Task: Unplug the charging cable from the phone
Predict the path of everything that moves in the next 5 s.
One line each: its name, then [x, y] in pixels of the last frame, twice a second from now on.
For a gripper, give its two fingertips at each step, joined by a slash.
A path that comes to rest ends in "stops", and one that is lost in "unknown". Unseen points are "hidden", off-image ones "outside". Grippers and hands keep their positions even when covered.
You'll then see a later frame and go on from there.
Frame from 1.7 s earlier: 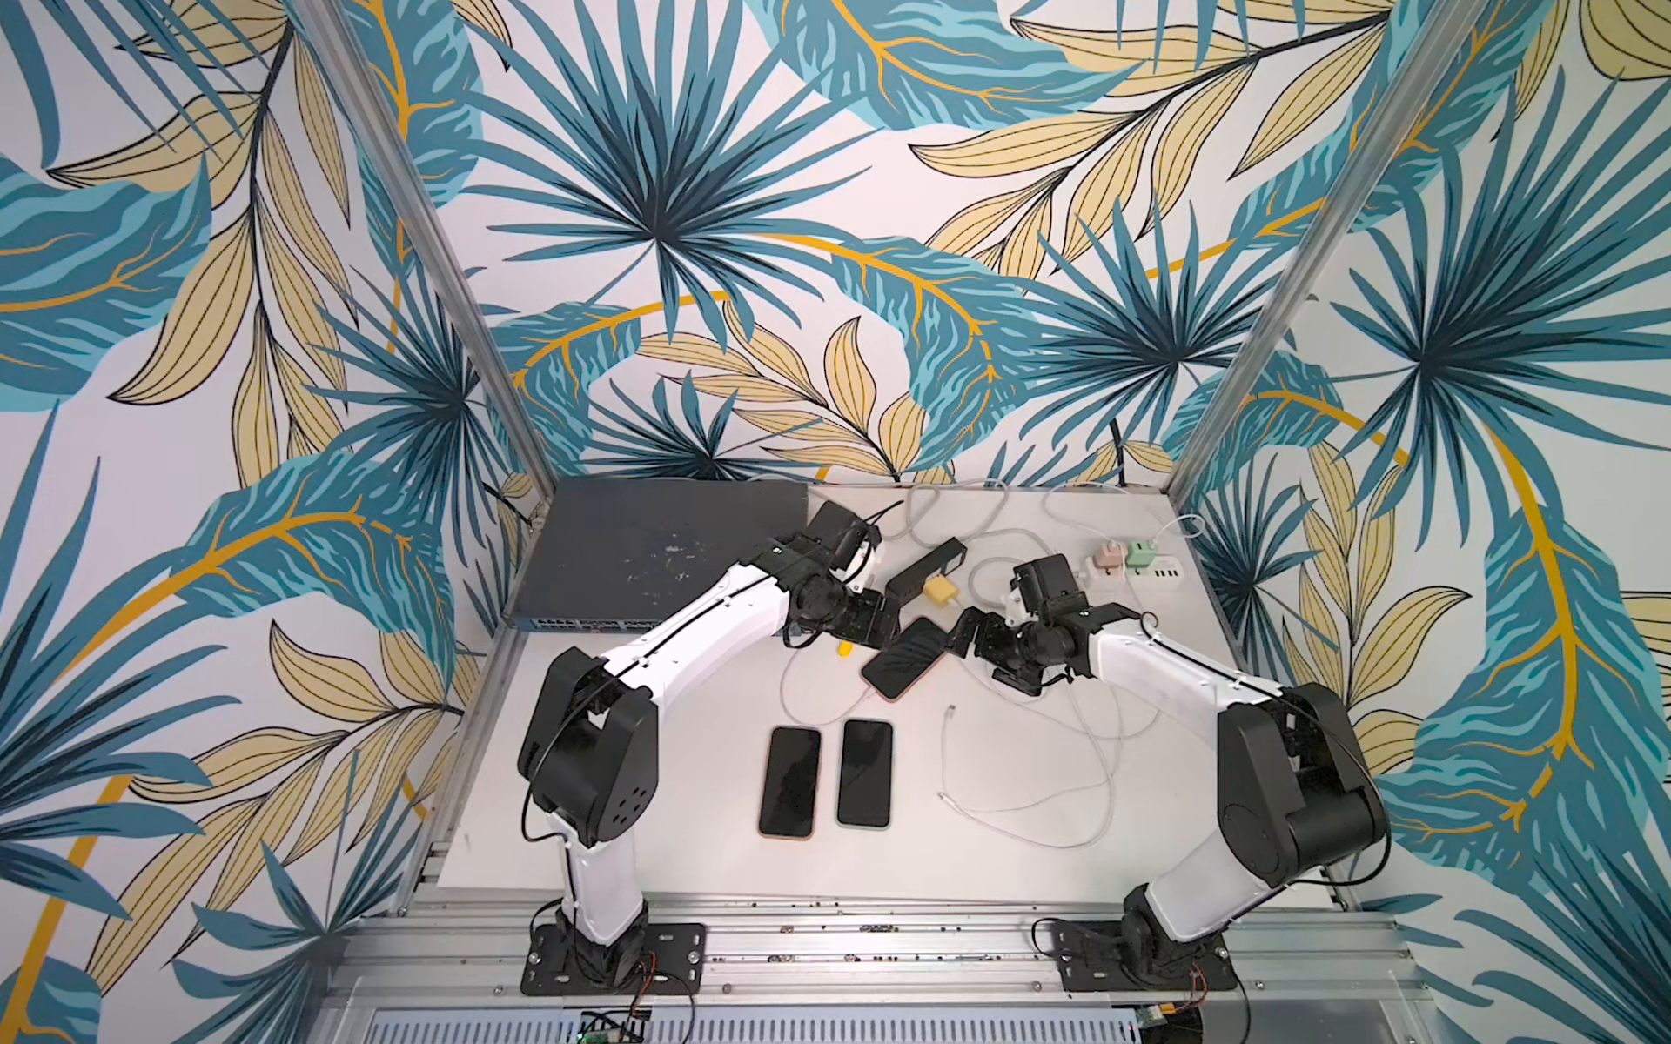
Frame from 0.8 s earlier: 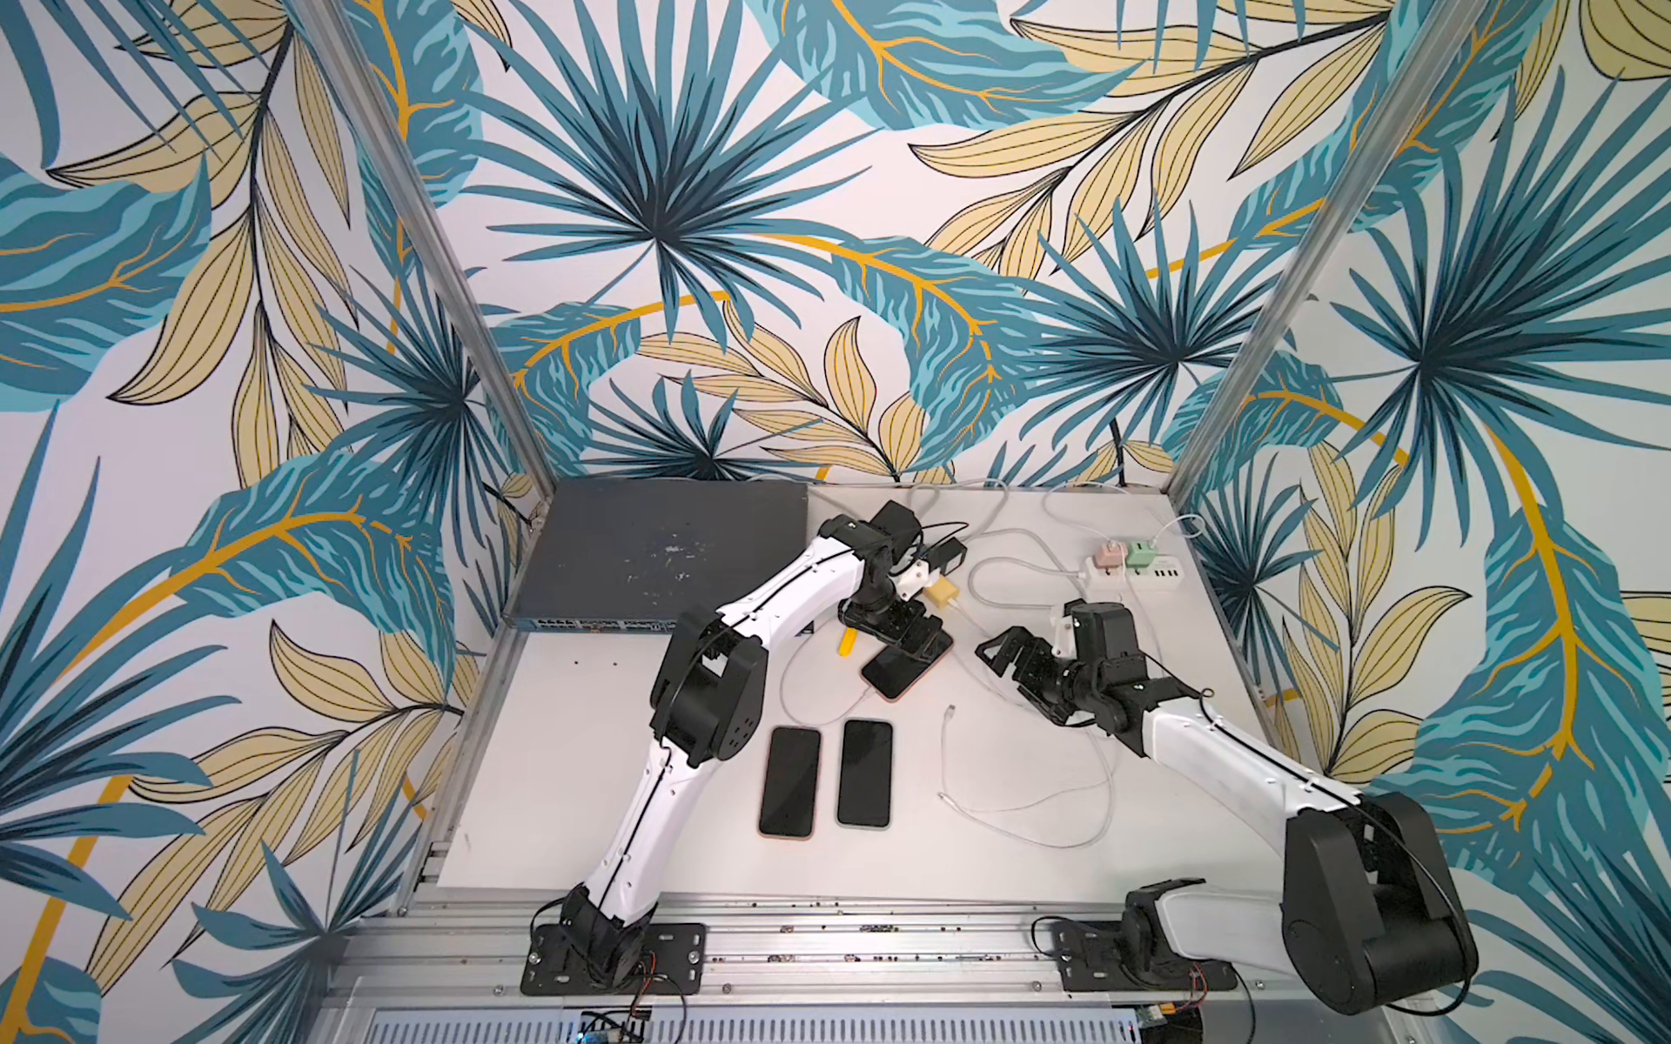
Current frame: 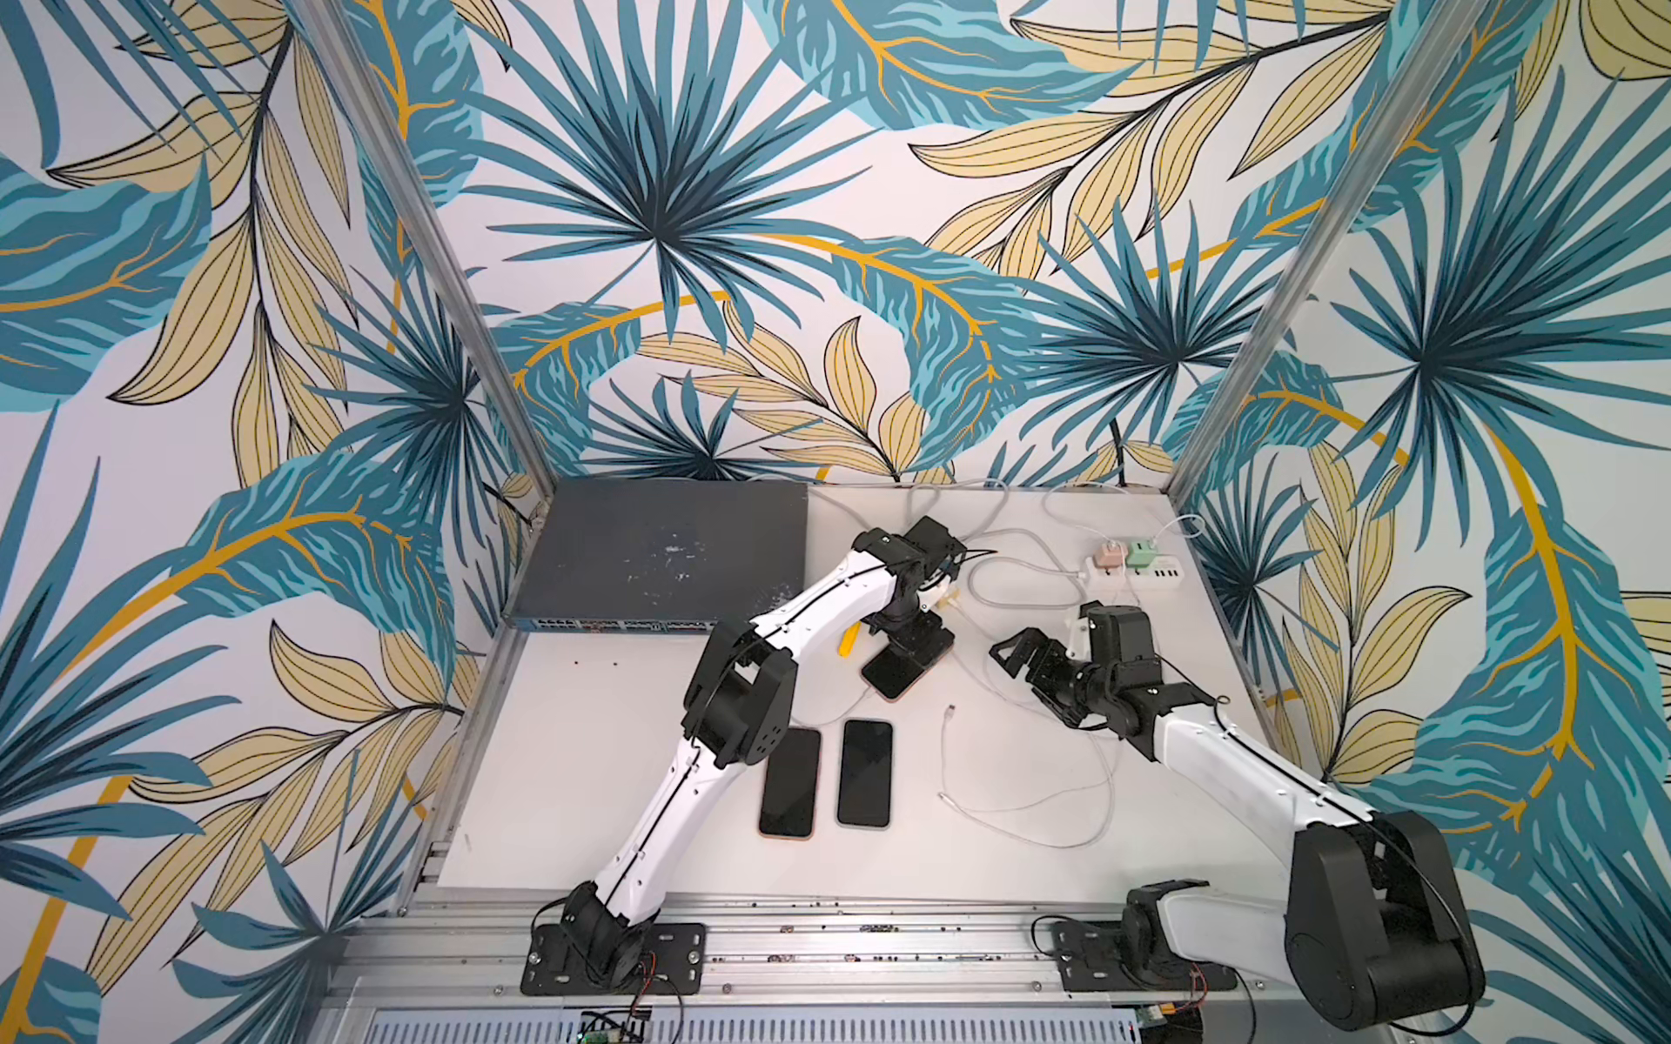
black smartphone: [903, 658] [903, 658] [903, 657] [902, 653] [896, 644] [889, 630] [880, 611] [871, 601] stops
robot's left gripper: [888, 629]/[935, 664] [897, 639]/[941, 676] [899, 641]/[934, 671] [898, 631]/[932, 662] [891, 624]/[927, 655] [878, 608]/[918, 633] [871, 586]/[914, 609] [857, 582]/[900, 603] [856, 577]/[900, 595] stops
robot's right gripper: [993, 650]/[1033, 686] [993, 649]/[1033, 685] [991, 650]/[1031, 687] [969, 658]/[999, 688] [934, 659]/[957, 680] [907, 682]/[927, 699] [867, 672]/[884, 684] [845, 666]/[860, 675] [844, 671]/[860, 677] [826, 673]/[842, 677] [827, 667]/[831, 668]

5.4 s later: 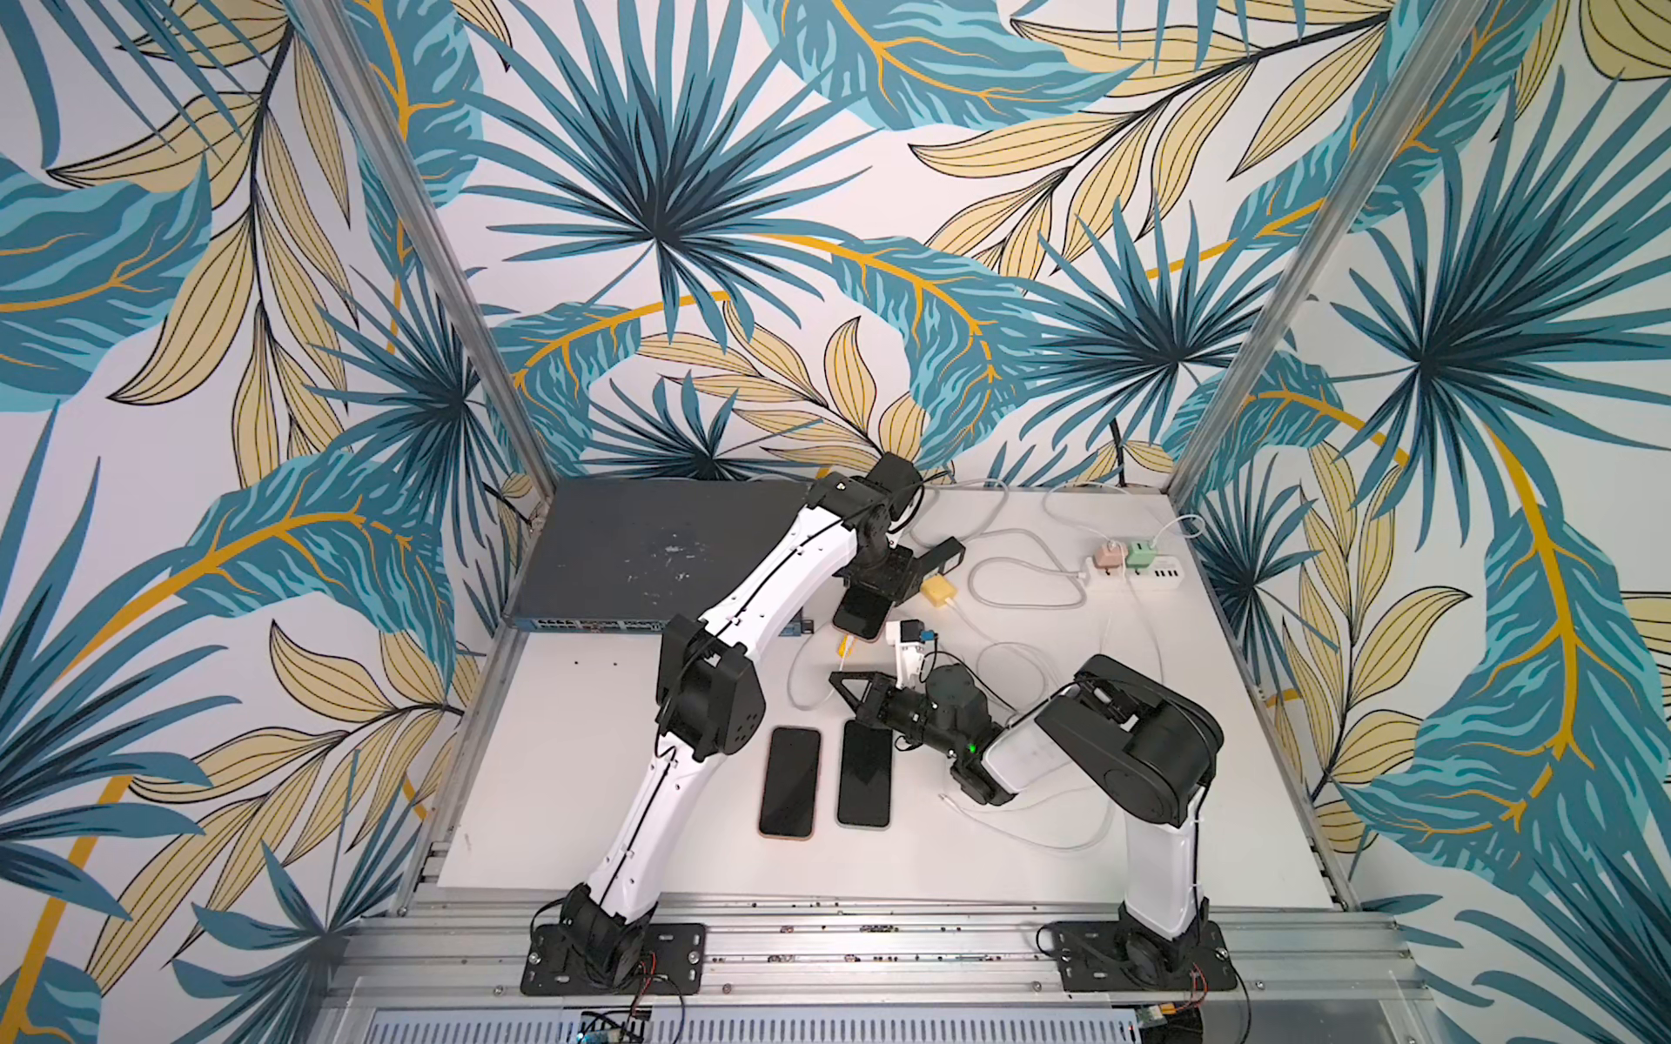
black smartphone: [869, 595] [866, 595] [858, 584] [825, 597] [771, 671] [738, 726] [723, 743] stops
white charging cable: [882, 652] [885, 657] [892, 666] [905, 660] stops
robot's left gripper: [855, 573]/[901, 591] [855, 570]/[901, 587] [847, 562]/[893, 579] [813, 562]/[861, 579] [751, 651]/[801, 669] [704, 718]/[756, 729] [699, 733]/[751, 743] [700, 738]/[751, 748] [690, 738]/[749, 751] [701, 684]/[766, 694] [717, 594]/[786, 600]
robot's right gripper: [831, 677]/[833, 678] [820, 698]/[822, 698] [846, 704]/[848, 704] [927, 688]/[928, 689] [968, 642]/[969, 643] [973, 642]/[975, 644] [971, 642]/[973, 644] [970, 641]/[973, 644] [969, 636]/[973, 640] [960, 596]/[981, 615] [964, 544]/[1011, 564]

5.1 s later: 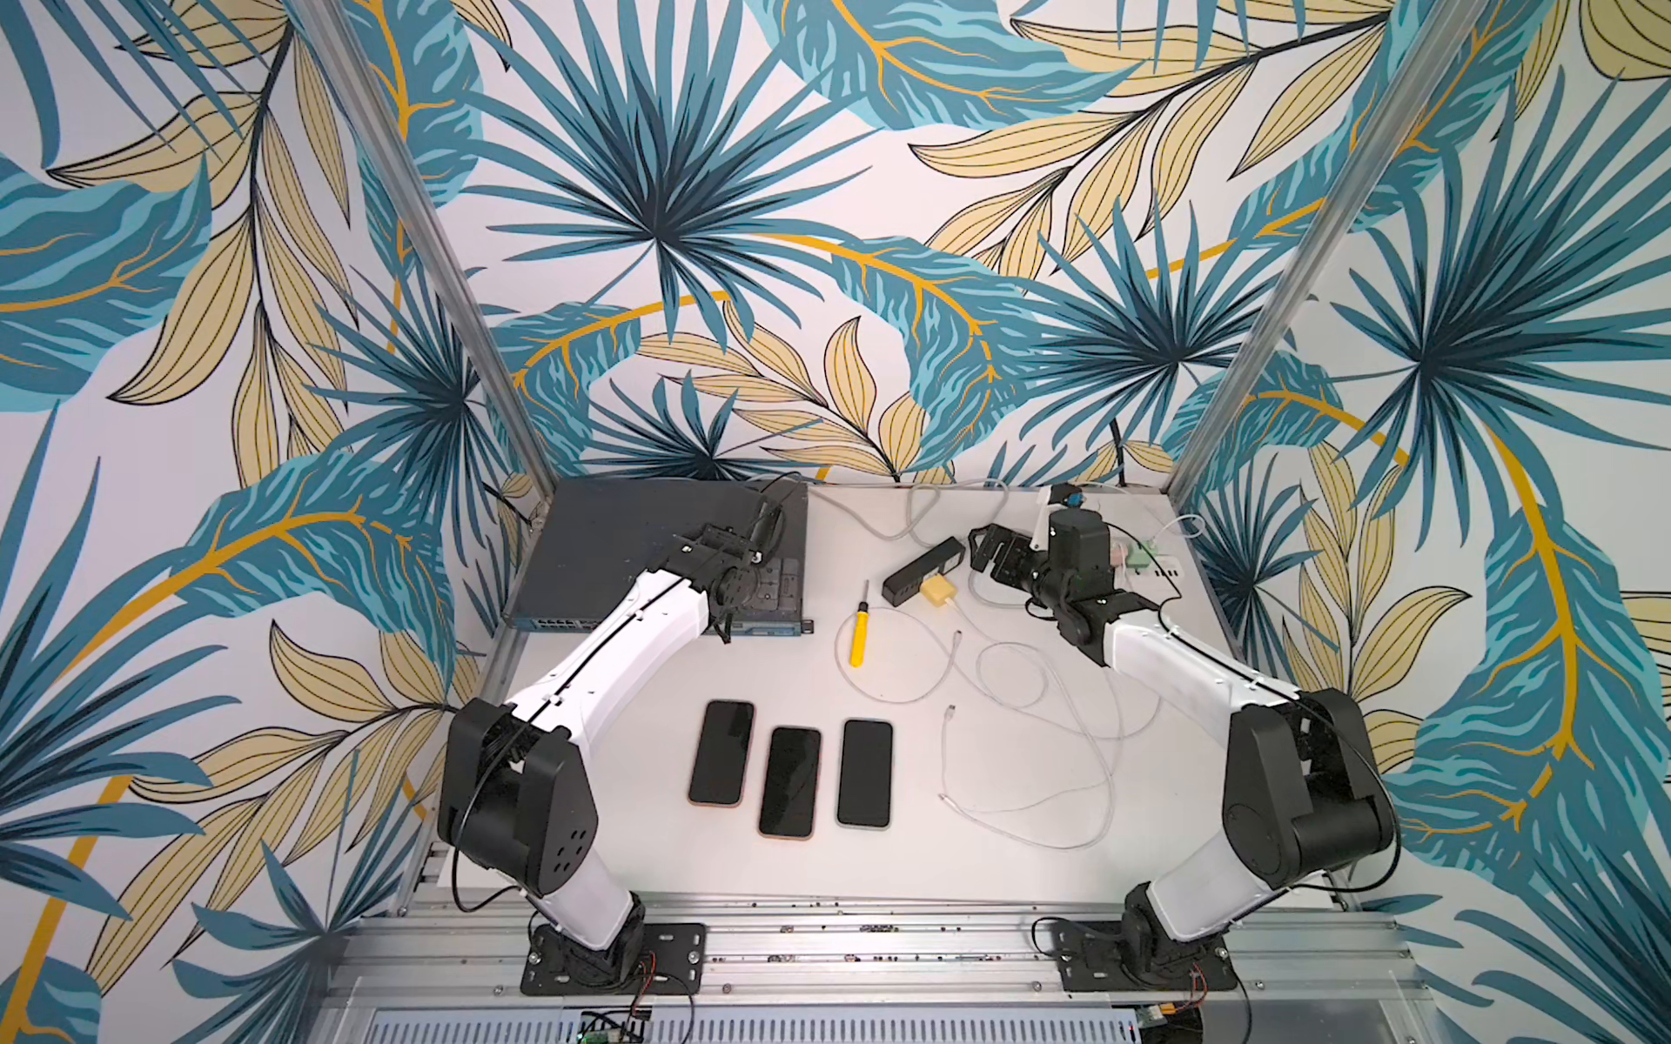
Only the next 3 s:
robot's left gripper: [714, 580]/[782, 585] [616, 579]/[686, 570] [605, 617]/[674, 609] [616, 618]/[684, 617] [634, 621]/[699, 625] stops
robot's right gripper: [973, 534]/[1024, 553] [1044, 535]/[1107, 555] [1117, 585]/[1185, 614] [1123, 624]/[1192, 652] [1117, 623]/[1187, 642] [1066, 661]/[1134, 655] [1059, 662]/[1126, 652]

